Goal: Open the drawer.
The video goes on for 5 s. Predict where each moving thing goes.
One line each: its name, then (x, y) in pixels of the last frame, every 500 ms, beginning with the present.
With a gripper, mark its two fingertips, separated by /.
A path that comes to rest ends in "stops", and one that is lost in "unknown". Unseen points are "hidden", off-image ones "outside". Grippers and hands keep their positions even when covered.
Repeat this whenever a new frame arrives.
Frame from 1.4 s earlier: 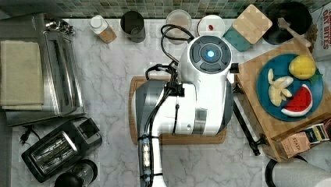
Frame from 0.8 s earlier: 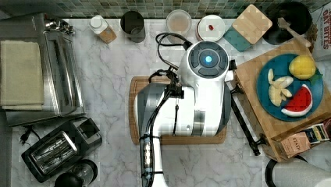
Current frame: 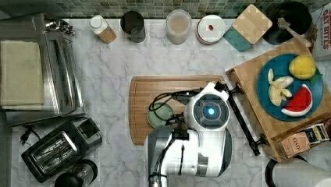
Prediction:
wooden drawer with black handle: (277, 100) (277, 100) (277, 100) (277, 100) (277, 100) (277, 100) (276, 100) (275, 101) (272, 102) (268, 105) (263, 107)
gripper: (208, 114)/(183, 117) (229, 121)/(205, 126) (244, 120)/(222, 130) (253, 115)/(232, 125) (249, 119)/(230, 131) (247, 119)/(228, 130) (246, 117)/(227, 126) (244, 121)/(225, 131) (246, 109)/(226, 118) (240, 109)/(220, 118) (228, 116)/(210, 127)

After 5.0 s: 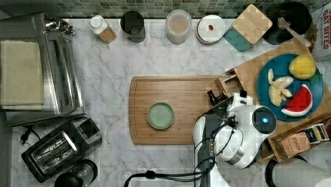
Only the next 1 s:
wooden drawer with black handle: (263, 107) (254, 111) (238, 120)
gripper: (228, 116)/(210, 127) (216, 117)/(198, 124) (200, 124)/(181, 127)

